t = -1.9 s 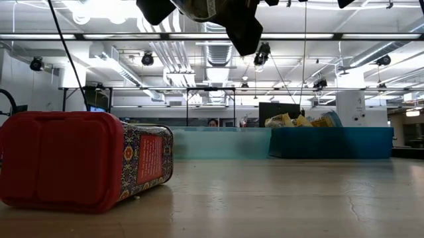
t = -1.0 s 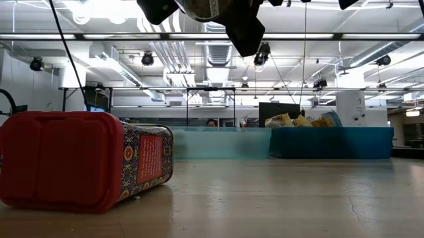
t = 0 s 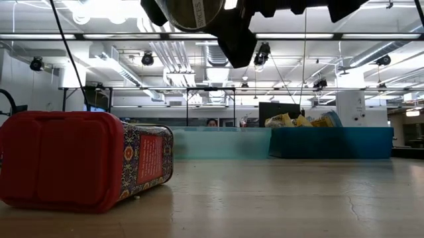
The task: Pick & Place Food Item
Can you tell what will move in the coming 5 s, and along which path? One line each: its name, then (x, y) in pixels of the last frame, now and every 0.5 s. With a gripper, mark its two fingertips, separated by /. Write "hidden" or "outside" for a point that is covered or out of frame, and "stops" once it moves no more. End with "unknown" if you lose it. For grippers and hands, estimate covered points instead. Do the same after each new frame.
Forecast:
glass spice jar: (187, 5) (184, 6) (164, 17) (162, 37) (175, 57) (191, 77) (200, 98) (199, 117) (196, 130) stops
robot's left gripper: outside outside (161, 5)/outside (161, 42)/(145, 12) (183, 62)/(182, 48) (190, 75)/(196, 66) (203, 95)/(212, 90) (193, 111)/(203, 107) (192, 124)/(203, 122) (192, 125)/(203, 123) (189, 130)/(200, 127)
robot's right gripper: outside/(171, 13) outside/(168, 12) outside/(170, 31) (176, 26)/(183, 59) (189, 22)/(192, 44) (244, 56)/(245, 64) (268, 75)/(267, 76) (285, 86)/(284, 86) (276, 89)/(276, 89) stops

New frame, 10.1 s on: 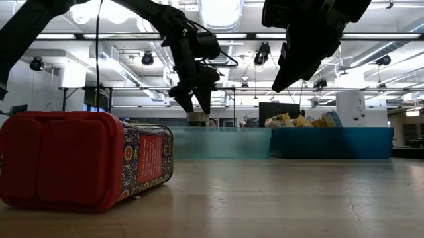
patterned paprika tin with red lid: (86, 161) (86, 161) (86, 161) (86, 161) (86, 161) (86, 161) (86, 161) (94, 162) (104, 162) (118, 162) (127, 163)
robot's left gripper: (193, 117)/(208, 114) (184, 101)/(198, 96) (162, 83)/(178, 76) (148, 68)/(169, 62) (99, 66)/(115, 55) (66, 110)/(75, 97) (47, 147)/(56, 134) (44, 158)/(62, 143) (53, 153)/(61, 146) (55, 149)/(57, 147) (57, 147)/(60, 145)

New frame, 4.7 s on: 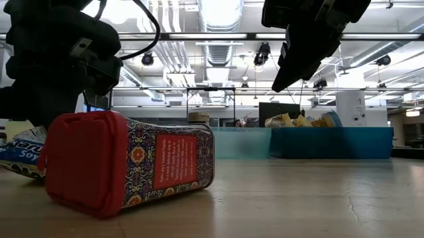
patterned paprika tin with red lid: (127, 163) (127, 163) (127, 163) (127, 163) (135, 163) (140, 163) stops
blue ramen packet: (60, 154) (63, 154) (66, 154) (70, 153) (88, 111) (101, 80) (103, 61) (112, 43) (119, 39) (147, 20) (158, 9)
robot's left gripper: (57, 147)/(60, 145) (58, 147)/(60, 145) (60, 147)/(63, 145) (75, 145)/(77, 143) (90, 102)/(92, 99) (95, 67)/(97, 64) (101, 49)/(103, 45) (107, 31)/(109, 27) (113, 29)/(114, 28) (134, 7)/(134, 7) outside
robot's right gripper: (275, 90)/(275, 90) (275, 90)/(275, 90) (275, 90)/(275, 90) (275, 90)/(275, 90) (275, 90)/(275, 90) (252, 67)/(251, 68) (231, 40)/(231, 41) (225, 32)/(223, 41) (214, 66)/(207, 67) (210, 41)/(206, 28) (187, 52)/(187, 24)

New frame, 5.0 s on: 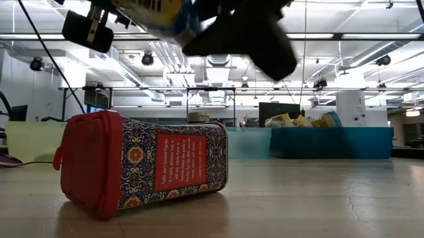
blue ramen packet: (158, 9) (158, 7) (158, 4) (166, 3) (203, 10) (265, 30) (310, 56) (332, 89) (343, 121) (340, 131) (342, 132)
robot's right gripper: (187, 52)/(187, 24) (178, 48)/(183, 19) (182, 24)/(183, 19) (185, 19)/(186, 14) (211, 12)/(213, 11) (278, 35)/(280, 35) (326, 64)/(328, 64) (352, 91)/(354, 91) (353, 119)/(357, 118) (344, 129)/(351, 126) (355, 123)/(368, 115)

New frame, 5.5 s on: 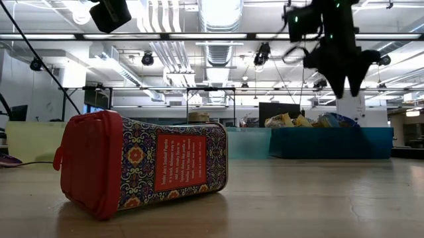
robot's left gripper: outside outside outside outside (142, 32)/(140, 19) (105, 99)/(105, 92) (87, 112)/(86, 107) (76, 137)/(71, 133) (58, 165)/(38, 167) (63, 166)/(42, 172) (48, 171)/(46, 171)
robot's right gripper: (342, 99)/(357, 97) (284, 65)/(285, 78) (286, 62)/(285, 75) (289, 82)/(289, 94) (277, 70)/(278, 86) (271, 51)/(265, 72) (266, 3)/(253, 30) outside/(291, 24) (330, 1)/(300, 33) stops

